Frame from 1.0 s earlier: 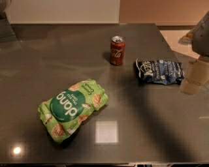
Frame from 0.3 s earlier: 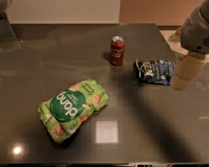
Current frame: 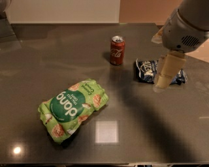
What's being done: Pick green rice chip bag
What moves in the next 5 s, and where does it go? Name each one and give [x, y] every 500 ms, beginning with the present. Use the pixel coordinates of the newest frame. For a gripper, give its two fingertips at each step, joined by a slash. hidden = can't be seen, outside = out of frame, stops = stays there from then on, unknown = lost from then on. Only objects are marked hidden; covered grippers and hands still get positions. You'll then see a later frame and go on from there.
green rice chip bag: [72, 109] [72, 109] [72, 109] [72, 109] [72, 109] [72, 109] [72, 109] [73, 107] [76, 107] [82, 102] [86, 94]
robot gripper: [158, 90]/[153, 40] [136, 91]/[132, 43] [116, 96]/[114, 50] [107, 104]/[105, 60] [97, 112]/[97, 70] [93, 114]/[93, 76] [92, 113]/[91, 82] [93, 107]/[92, 89] [96, 101]/[94, 93] [102, 96]/[100, 88] [108, 88]/[106, 79]

